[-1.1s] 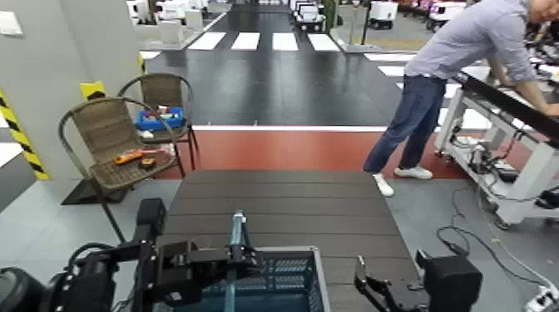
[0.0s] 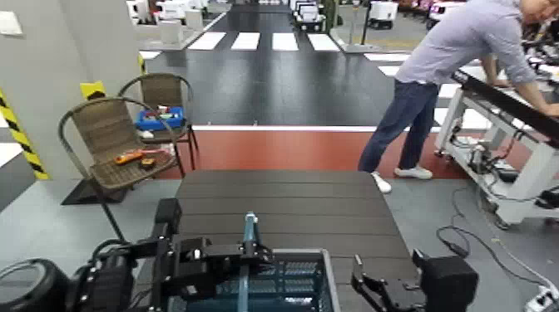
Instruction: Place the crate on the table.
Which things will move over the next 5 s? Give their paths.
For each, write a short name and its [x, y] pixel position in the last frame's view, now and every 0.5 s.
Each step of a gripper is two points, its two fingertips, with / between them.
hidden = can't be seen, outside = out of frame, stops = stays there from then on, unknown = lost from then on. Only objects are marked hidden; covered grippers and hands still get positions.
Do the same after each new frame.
blue plastic crate with handle: [254, 289] [264, 285] [275, 280] [280, 276] [284, 272] [287, 268] stops
left gripper: [272, 254]/[271, 262] [285, 243]/[283, 251] [298, 232]/[296, 239] [304, 228]/[302, 235] [308, 224]/[307, 232] [313, 221]/[311, 229] [312, 218]/[308, 231] [307, 212]/[300, 234] [293, 206]/[280, 233] [267, 204]/[248, 220] [232, 203]/[202, 207]
right gripper: [356, 257]/[416, 252] [353, 256]/[412, 250] [349, 255]/[409, 249] [348, 254]/[407, 247] stops

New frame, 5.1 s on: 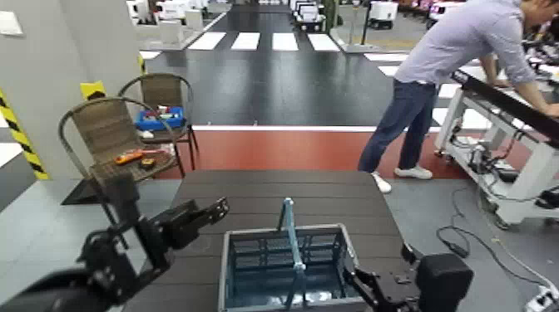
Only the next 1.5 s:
left gripper: [225, 202]/[193, 205] [197, 234]/[152, 233] [187, 266]/[130, 266] [183, 277]/[120, 276]
right gripper: [347, 251]/[405, 245] [351, 253]/[410, 247] [354, 254]/[413, 250] [357, 256]/[415, 252]

